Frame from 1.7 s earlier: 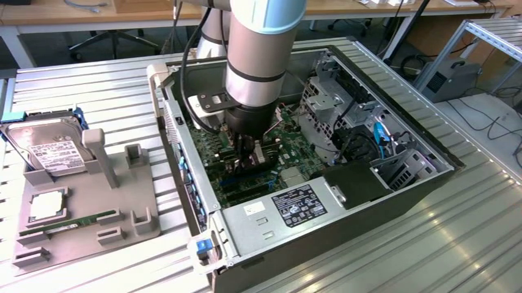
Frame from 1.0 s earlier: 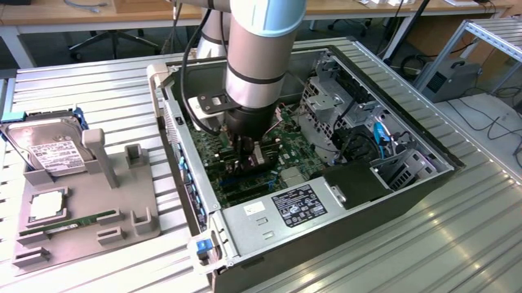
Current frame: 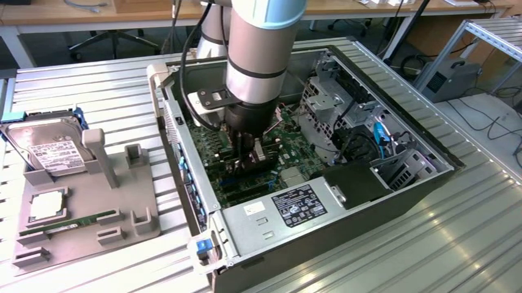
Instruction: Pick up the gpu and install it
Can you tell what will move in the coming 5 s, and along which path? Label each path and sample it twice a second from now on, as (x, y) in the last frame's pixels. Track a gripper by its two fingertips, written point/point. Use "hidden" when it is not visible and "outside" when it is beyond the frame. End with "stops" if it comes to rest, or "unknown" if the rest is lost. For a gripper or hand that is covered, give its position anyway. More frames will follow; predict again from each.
gripper: (238, 155)/(244, 168) (239, 148)/(245, 161) (239, 141)/(246, 154) (240, 132)/(247, 145) (240, 131)/(247, 144) (241, 130)/(248, 144) (248, 133)/(252, 139) (254, 135)/(254, 135) (259, 134)/(259, 135) stops

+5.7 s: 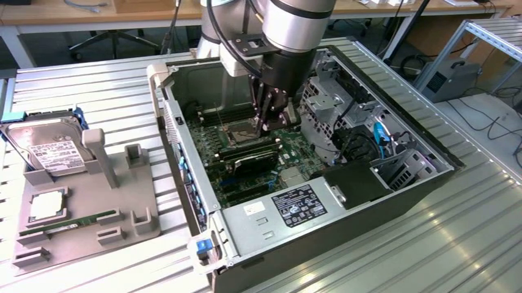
gripper: (261, 134)/(262, 134) (253, 139)/(253, 139) (245, 144)/(245, 145) (241, 147)/(241, 148) (234, 151)/(235, 151) (231, 153)/(231, 153) (228, 155)/(228, 155) (227, 158)/(227, 158) stops

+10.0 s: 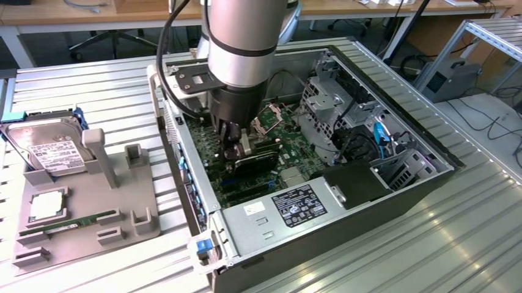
gripper: (226, 160)/(226, 160) (224, 162)/(225, 163) (223, 164)/(223, 165) (222, 166)/(222, 166) (210, 160)/(210, 160) (208, 160)/(208, 160) (205, 161)/(205, 161) stops

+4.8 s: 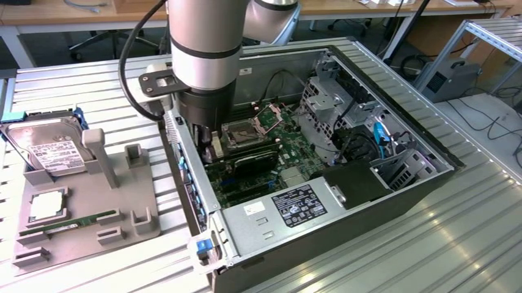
gripper: (202, 163)/(203, 163) (205, 164)/(205, 164) (210, 163)/(210, 163) (215, 162)/(215, 163) (217, 164)/(217, 164) (217, 165)/(218, 165) (218, 166)/(218, 166) (218, 166)/(218, 166) (221, 161)/(221, 162) (233, 158)/(234, 158) (240, 156)/(240, 156)

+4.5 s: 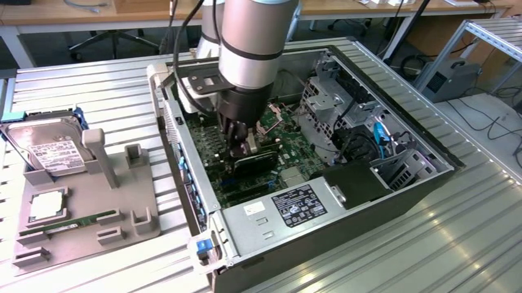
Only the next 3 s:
gripper: (233, 158)/(234, 158) (240, 156)/(240, 156) (245, 155)/(245, 155) (249, 154)/(249, 154) (254, 152)/(254, 153) (257, 151)/(258, 152) (258, 151)/(258, 151)

